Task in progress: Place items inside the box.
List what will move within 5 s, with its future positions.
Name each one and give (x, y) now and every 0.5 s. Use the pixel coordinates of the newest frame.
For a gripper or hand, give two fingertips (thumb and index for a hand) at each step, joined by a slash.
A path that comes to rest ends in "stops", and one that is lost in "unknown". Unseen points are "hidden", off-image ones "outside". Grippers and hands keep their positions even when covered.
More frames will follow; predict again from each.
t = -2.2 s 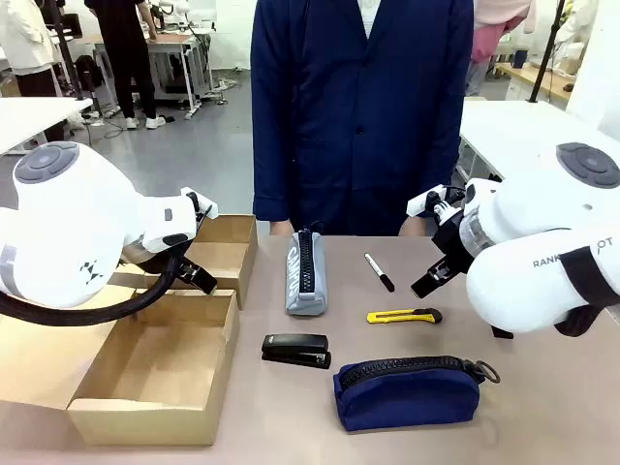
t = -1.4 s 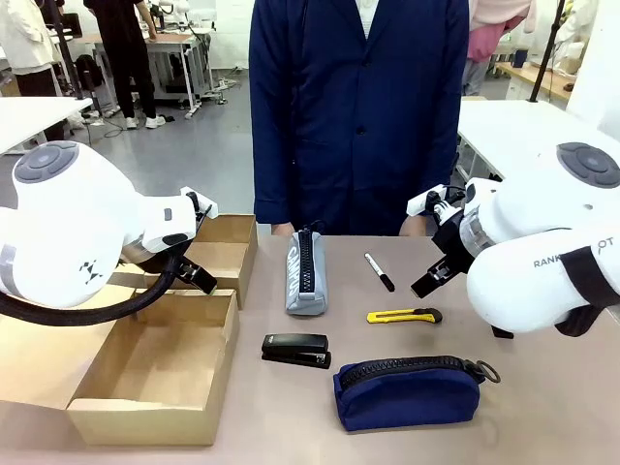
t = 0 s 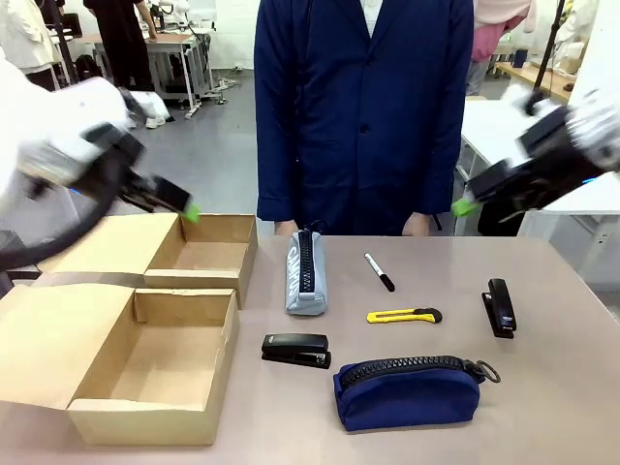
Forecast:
navy blue pencil case: (409, 393) (409, 393) (409, 393) (409, 393) (409, 393) (409, 387) (370, 288) (256, 220) (194, 234) (193, 252) (194, 255)
hand on the left: (296, 247)/(289, 259) (297, 247)/(289, 259) (299, 248)/(292, 260) (311, 235)/(303, 247) (361, 221)/(380, 232) (407, 324)/(427, 341) (363, 261)/(384, 272) (249, 201)/(247, 207) (192, 224)/(176, 232) (197, 247)/(180, 254) (202, 252)/(179, 257)
hand on the right: (404, 242)/(413, 255) (404, 242)/(413, 255) (406, 242)/(415, 255) (408, 243)/(417, 256) (411, 243)/(419, 256) (415, 235)/(423, 244) (412, 239)/(421, 249) (406, 245)/(414, 257) (402, 245)/(411, 258) (399, 245)/(407, 258) (395, 244)/(403, 257)
robot's left gripper: (193, 218)/(155, 209) (9, 202)/(11, 227) outside outside stops
robot's right gripper: (495, 218)/(457, 211) outside outside outside outside outside outside outside/(610, 235) (554, 299)/(506, 283) (522, 333)/(476, 321) (522, 329)/(477, 317)

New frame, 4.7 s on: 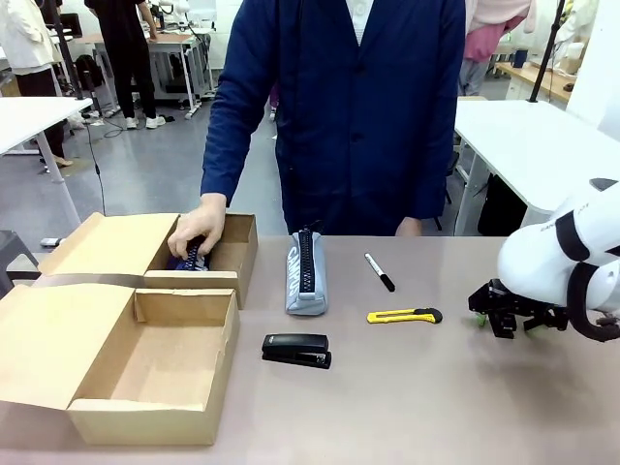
black stapler with white label: (500, 308) (500, 308) (500, 308) (499, 308) (501, 309) (515, 293) (554, 270) (526, 277) (510, 281) hidden hidden
yellow utility knife: (404, 316) (404, 316) (404, 316) (404, 316) (404, 316) (404, 316) (404, 316) (404, 316) (390, 300) (353, 259) (317, 219)
hand on the left: (201, 253)/(184, 258) (202, 251)/(176, 256) (228, 249)/(207, 257) (260, 247)/(247, 258) (264, 250)/(255, 264) (266, 253)/(257, 266) (272, 250)/(264, 263) (283, 246)/(274, 258) (291, 236)/(283, 249) (295, 219)/(288, 232) (300, 202)/(293, 215)
hand on the right: (397, 245)/(406, 258) (393, 243)/(402, 256) (389, 240)/(398, 253) (384, 237)/(394, 249) (386, 238)/(395, 251) (392, 243)/(400, 255) (392, 247)/(400, 260) (390, 275)/(396, 293) (384, 278)/(387, 297) (371, 243)/(371, 259) (358, 207)/(355, 221)
robot's right gripper: (522, 335)/(477, 323) (523, 325)/(478, 313) (506, 317)/(486, 312) (500, 312)/(487, 310) (504, 313)/(486, 309) (520, 292)/(501, 287) (556, 263)/(531, 254) (545, 262)/(519, 254) (512, 282)/(485, 273) outside outside

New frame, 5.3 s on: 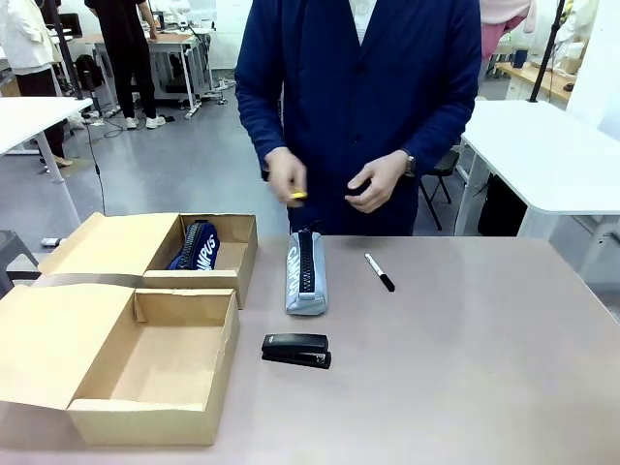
black stapler with white label: hidden hidden (410, 338) (306, 335) (200, 343) (147, 368) (133, 350) (156, 342) (167, 349) (169, 361) (171, 373)
yellow utility knife: (295, 195) (250, 236) (223, 261) (224, 263) (224, 263) hidden hidden hidden hidden hidden hidden
hand on the left: (303, 192)/(295, 204) (256, 231)/(243, 242) (257, 231)/(249, 240) (302, 195)/(303, 203) outside outside outside outside outside outside (325, 195)/(324, 208)
hand on the right: (350, 186)/(346, 199) (388, 218)/(392, 230) (412, 237)/(419, 249) outside outside outside (400, 241)/(408, 252) (393, 242)/(399, 255) outside outside outside
robot's right gripper: outside (448, 336)/(420, 321) (448, 333)/(421, 319) (316, 340)/(291, 329) (200, 343)/(178, 330) (167, 378)/(145, 368) (146, 343)/(123, 337) (170, 342)/(147, 339) (203, 336)/(181, 336) (212, 333)/(174, 333) (221, 328)/(164, 326)

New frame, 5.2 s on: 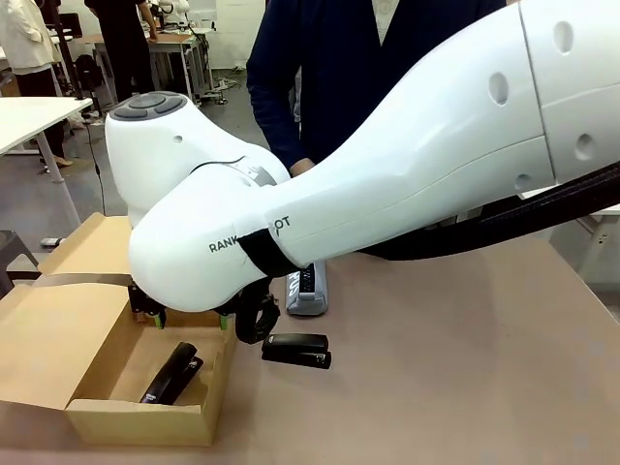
white marker with black cap: hidden hidden (234, 201) (227, 230) (220, 260) stops
hand on the left: (325, 195)/(324, 208) (276, 192)/(271, 202) (237, 194)/(228, 202) (239, 213)/(224, 227) (241, 232)/(221, 251) (253, 239)/(237, 255) (265, 245)/(254, 259) (271, 249)/(261, 262) (277, 245)/(269, 258) (308, 217)/(306, 230) (325, 249)/(325, 267)
hand on the right: outside outside (381, 224)/(392, 239) (395, 232)/(405, 246) (409, 241)/(418, 254) (399, 240)/(407, 252) (389, 238)/(397, 251) (387, 240)/(396, 252) (390, 243)/(399, 256) (399, 244)/(408, 257) (409, 241)/(418, 254)
robot's right gripper: (222, 325)/(165, 322) (297, 312)/(235, 303) (467, 317)/(415, 274) (615, 281)/(577, 216) outside outside outside outside outside/(606, 206) (527, 265)/(489, 206) (527, 253)/(496, 196)

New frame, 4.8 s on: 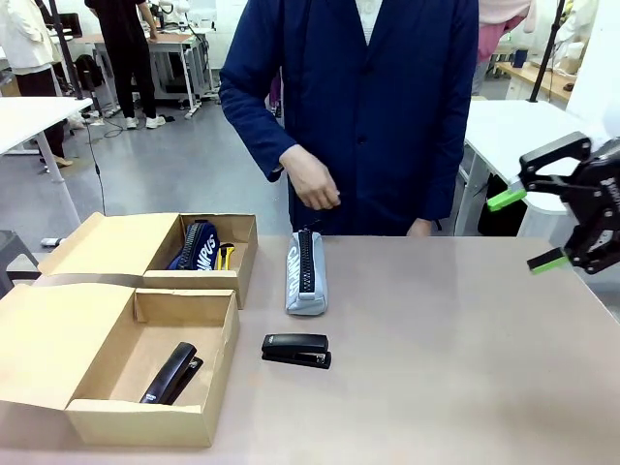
black stapler: (296, 351) (296, 351) (267, 311) (238, 271) (225, 250) (234, 257) stops
hand on the left: (334, 193)/(338, 203) (312, 334)/(306, 361) (281, 298)/(268, 315) (251, 261)/(229, 269) (244, 225)/(223, 229) (272, 190)/(264, 199) (292, 231)/(285, 240) (269, 246)/(260, 258) (270, 248)/(261, 260) (274, 247)/(266, 258) (284, 241)/(277, 251)
hand on the right: (407, 244)/(416, 257) (412, 236)/(420, 249) (409, 239)/(418, 252) (407, 242)/(416, 255) (406, 244)/(415, 257) outside outside outside (386, 242)/(395, 255) (389, 240)/(398, 253) (387, 236)/(395, 249)
robot's right gripper: (525, 265)/(487, 208) outside/(618, 163) outside outside (467, 270)/(430, 223) (366, 293)/(318, 266) (364, 292)/(315, 273) (337, 268)/(294, 265) (321, 267)/(280, 267) (328, 271)/(288, 271) (312, 277)/(304, 277)

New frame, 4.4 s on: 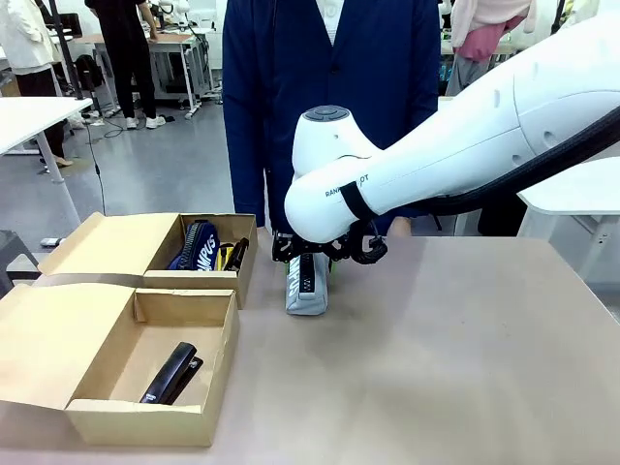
light grey pencil case: (306, 273) (308, 272) (309, 271) (372, 295) (459, 327) (483, 304) (430, 276) (396, 293) (401, 292) (400, 294) (395, 296)
cardboard box with hinged lid: (161, 255) (161, 255) (161, 255) (161, 255) (161, 253) (169, 246) (201, 249) (200, 255) stops
hand on the left: (272, 248)/(263, 260) (282, 242)/(275, 252) (293, 236)/(286, 245) (240, 211)/(232, 221) (171, 185)/(164, 203) (165, 182)/(164, 198) (221, 179)/(210, 194) (252, 200)/(227, 206) (254, 210)/(235, 215) stops
hand on the right: (389, 241)/(398, 254) (387, 237)/(396, 249) (385, 232)/(393, 245) outside (138, 220)/(124, 247) (142, 229)/(135, 260) (235, 209)/(232, 236) (232, 225)/(237, 253) (235, 237)/(240, 262) stops
robot's right gripper: (328, 271)/(288, 271) (310, 277)/(304, 277) (314, 274)/(309, 274) (328, 281)/(324, 281) (480, 321)/(475, 320) (489, 319)/(484, 317) (432, 273)/(428, 271) (402, 294)/(398, 293) (407, 292)/(403, 291) (405, 295)/(401, 293) (401, 298)/(397, 296)

